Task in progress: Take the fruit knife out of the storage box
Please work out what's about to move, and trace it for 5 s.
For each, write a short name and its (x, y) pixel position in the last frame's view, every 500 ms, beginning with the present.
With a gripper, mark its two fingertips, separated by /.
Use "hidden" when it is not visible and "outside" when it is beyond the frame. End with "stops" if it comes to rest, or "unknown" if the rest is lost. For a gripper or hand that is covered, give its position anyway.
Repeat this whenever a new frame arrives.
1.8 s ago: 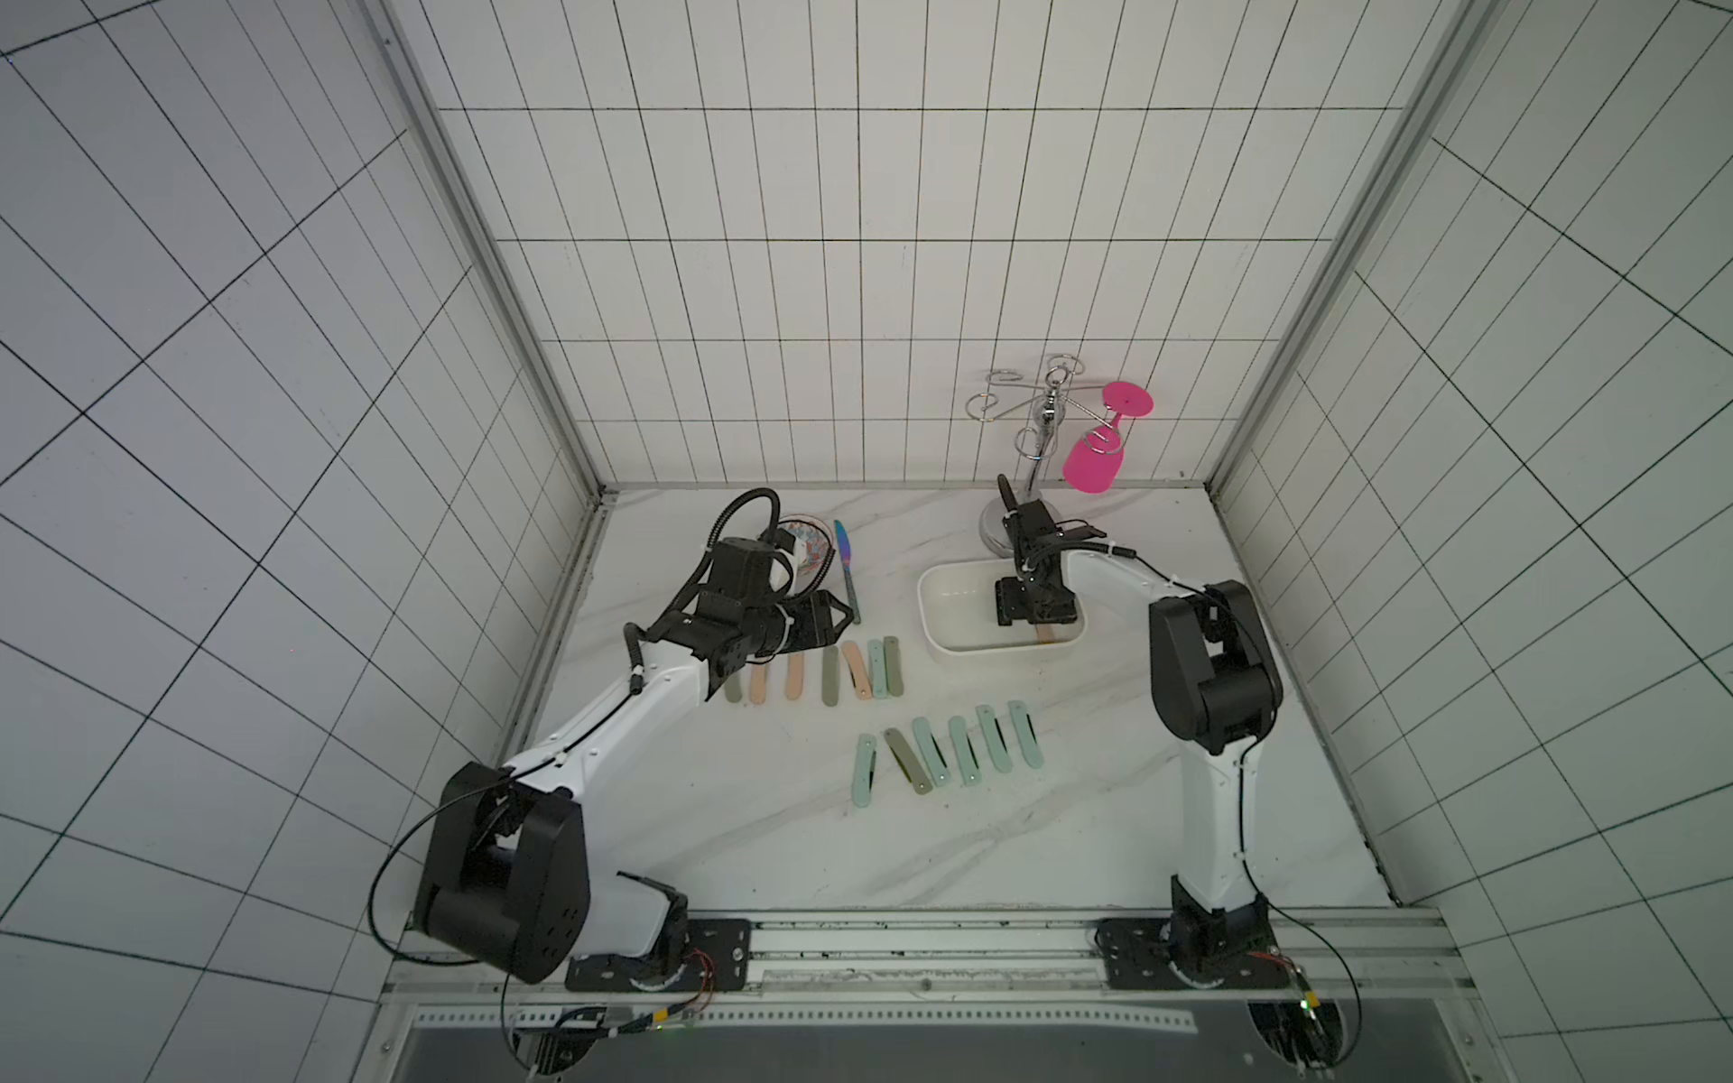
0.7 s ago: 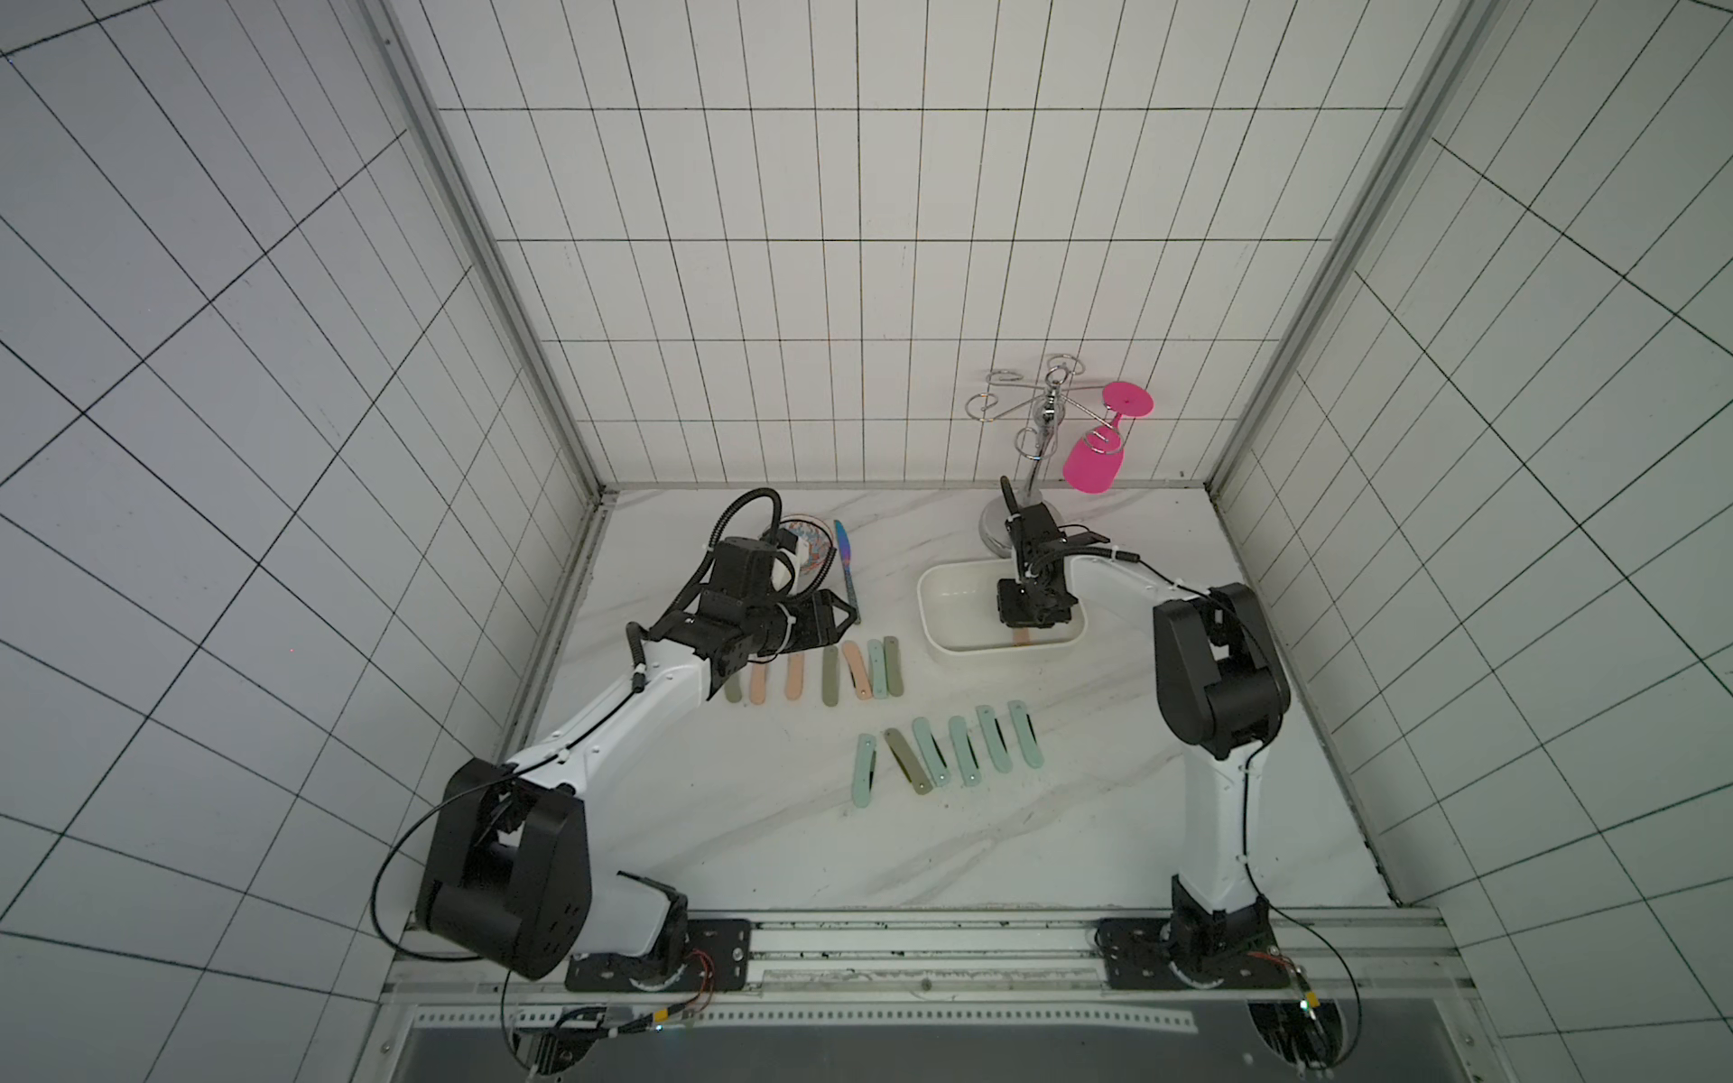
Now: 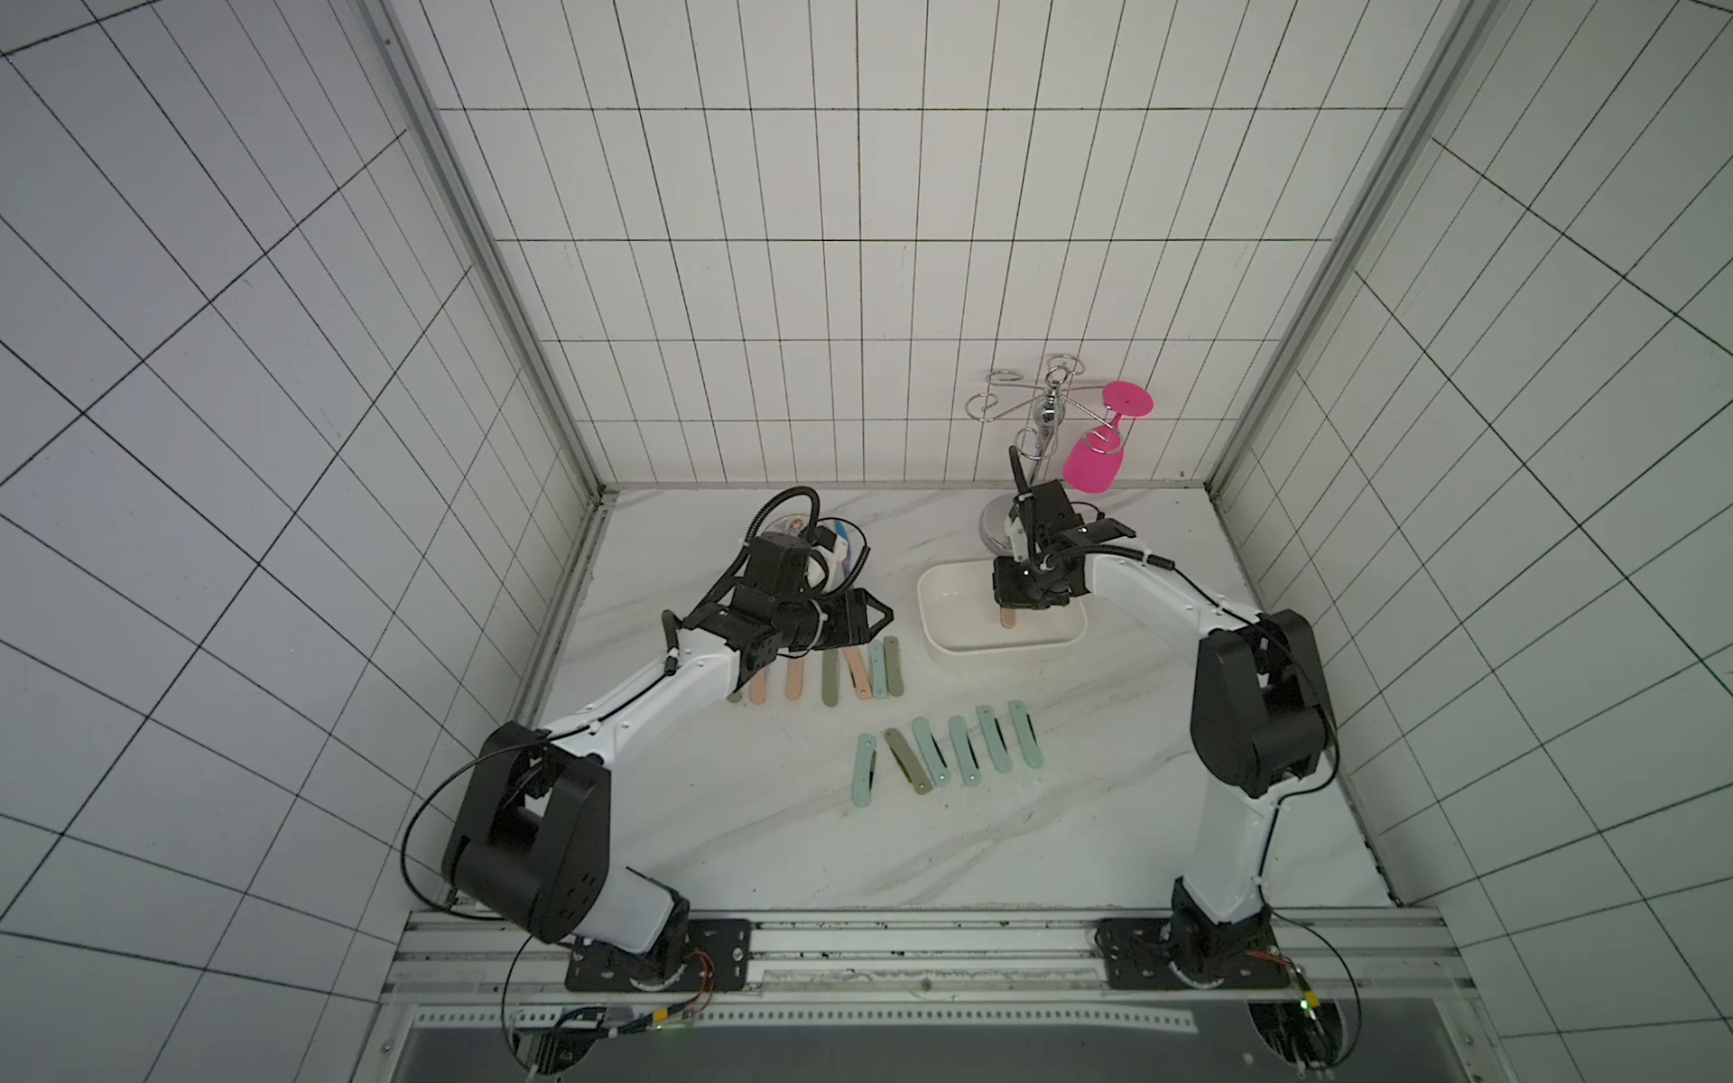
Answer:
peach folding fruit knife: (1005, 598) (961, 609) (937, 625) (931, 630) (924, 635) (915, 639) (858, 677) (837, 742) (834, 756) stops
left gripper: (888, 623)/(891, 609) (913, 601)/(915, 588) (921, 601)/(926, 588) (919, 606)/(925, 594) (916, 610)/(921, 599) (910, 612)/(913, 604) (861, 650)/(864, 639) (839, 717)/(845, 709) (837, 732)/(845, 726) stops
right gripper: (996, 601)/(1015, 604) (950, 606)/(969, 617) (926, 623)/(945, 634) (920, 626)/(940, 637) (911, 629)/(935, 641) (896, 634)/(929, 650) (929, 612)/(959, 631) (931, 620)/(961, 636) stops

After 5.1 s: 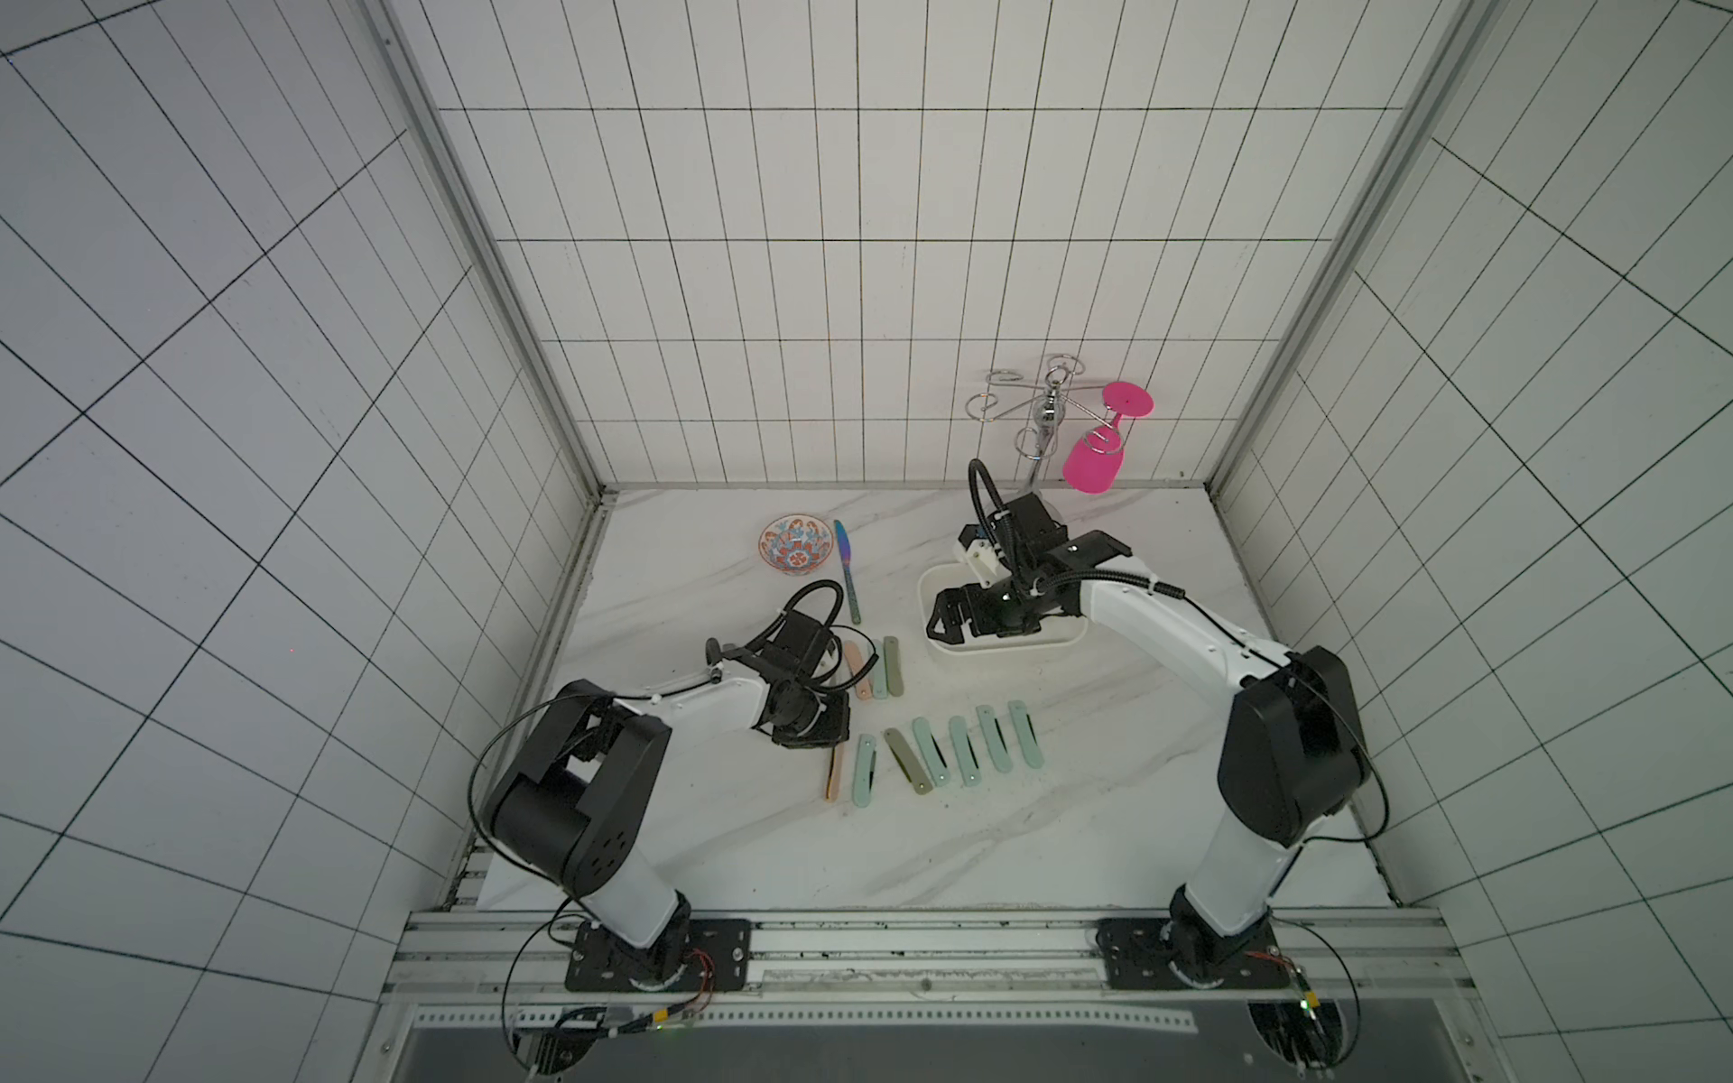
left gripper: (831, 745)/(848, 736) (827, 737)/(845, 727) (823, 729)/(842, 718) (825, 690)/(842, 673) (816, 666)/(832, 647) (802, 648)/(819, 629) (780, 636)/(801, 619) (750, 632)/(780, 617) (720, 627)/(758, 615) stops
right gripper: (929, 631)/(956, 644) (939, 626)/(965, 638) (950, 620)/(974, 631) (984, 633)/(1025, 635) (996, 621)/(1032, 624) (998, 600)/(1021, 606) (1026, 595)/(1043, 605) (1075, 604)/(1094, 616) (1124, 612)/(1145, 628) (1131, 657)/(1155, 673) (1107, 669)/(1132, 685)

